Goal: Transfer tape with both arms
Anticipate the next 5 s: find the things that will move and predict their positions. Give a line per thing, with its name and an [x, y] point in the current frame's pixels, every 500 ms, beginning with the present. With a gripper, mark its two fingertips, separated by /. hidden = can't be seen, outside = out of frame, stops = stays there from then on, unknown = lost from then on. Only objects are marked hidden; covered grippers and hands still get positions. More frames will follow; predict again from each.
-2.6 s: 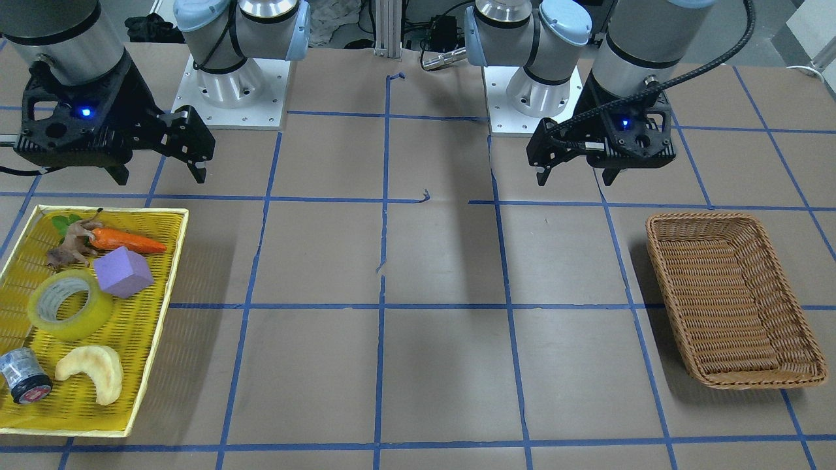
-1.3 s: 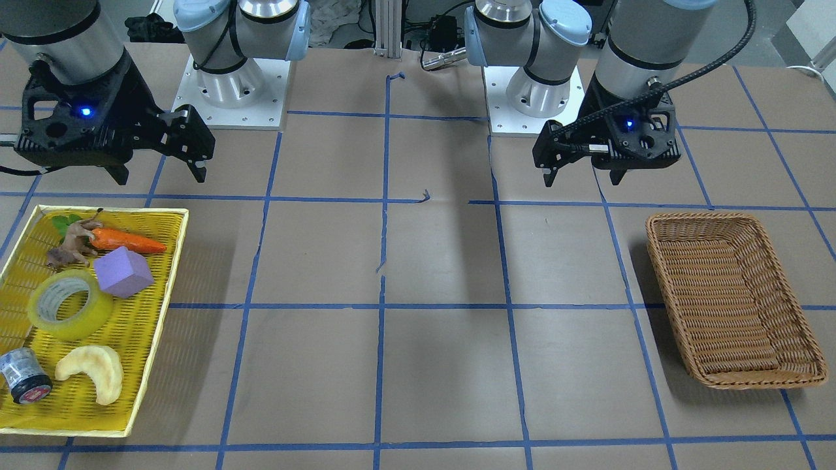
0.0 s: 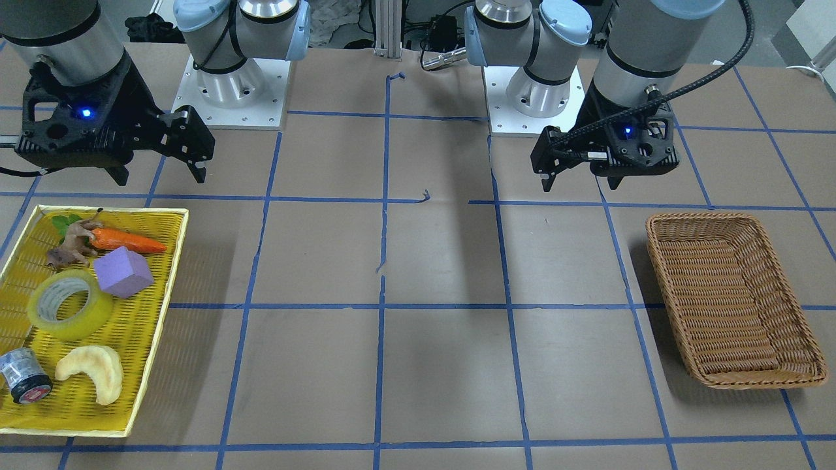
yellow tape roll: [69, 304] [69, 304] [69, 304] [69, 304] [69, 304] [69, 304] [69, 304] [69, 304] [64, 306] [55, 310] [66, 322]
robot's right gripper: [200, 177]/[129, 180] [201, 178]/[130, 180] [201, 179]/[130, 181] [200, 181]/[129, 183] [189, 194]/[116, 196] [145, 216]/[69, 226] [79, 261]/[9, 285] [50, 307]/outside [61, 313]/[24, 334] [51, 318]/[39, 325] [18, 329]/[4, 336]

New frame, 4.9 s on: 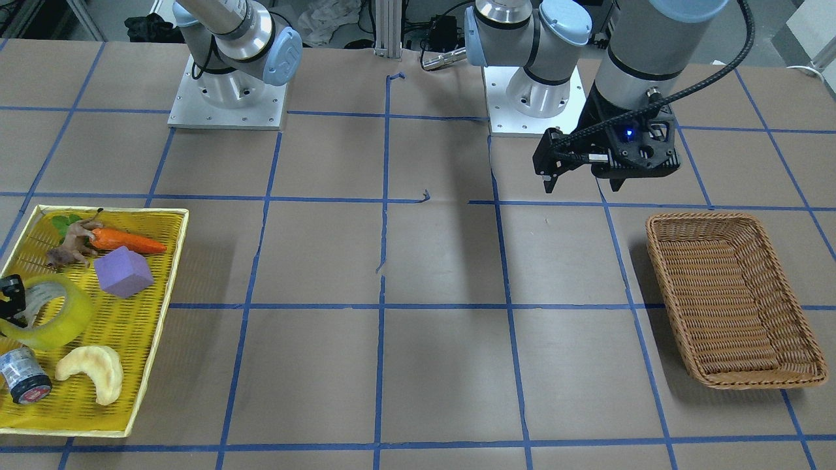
yellow tape roll: [48, 312] [109, 346] [175, 374] [255, 385] [334, 396] [379, 402] stops
robot's left gripper: [609, 185]/[549, 187] [611, 185]/[551, 188] [619, 186]/[558, 189] [621, 186]/[560, 189] [620, 188]/[559, 190] [621, 197]/[561, 200] [618, 260]/[559, 265] [565, 334]/[507, 336] [496, 389]/[439, 390] [450, 404]/[397, 406] [431, 401]/[383, 402]
robot's right gripper: [25, 324]/[12, 330] [40, 347]/[24, 354] [167, 395]/[152, 400] [309, 423]/[295, 427] [355, 409]/[343, 412] [358, 404]/[345, 408] [370, 381]/[312, 397] [296, 309]/[227, 318] [249, 213]/[181, 217] [246, 182]/[179, 186] [246, 181]/[178, 185]

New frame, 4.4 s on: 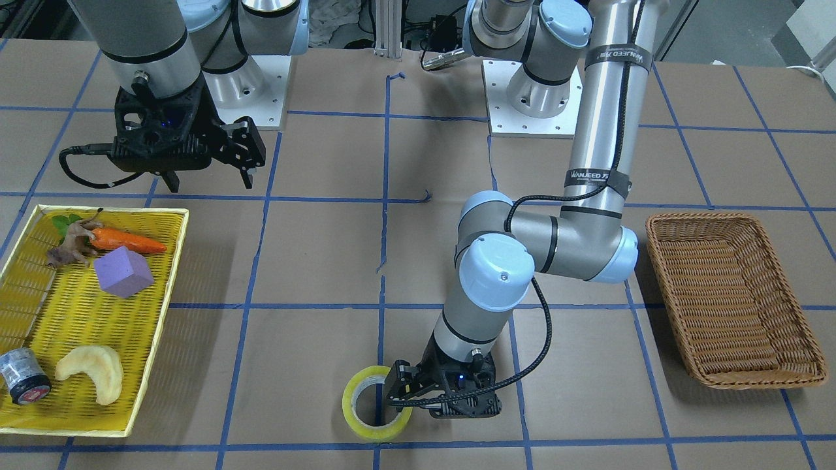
yellow tape roll: [378, 402] [379, 402] [380, 401] [402, 399] [543, 386] [654, 350] [751, 304] [733, 304] [730, 302] stops
robot's left gripper: [456, 404]/[402, 406] [434, 401]/[384, 402] [417, 403]/[390, 403] [429, 403]/[416, 403] [570, 390]/[557, 391] [717, 351]/[704, 350] [783, 310]/[771, 309] [773, 303]/[760, 302] [797, 278]/[753, 276] [761, 241]/[704, 244] [665, 208]/[602, 207]

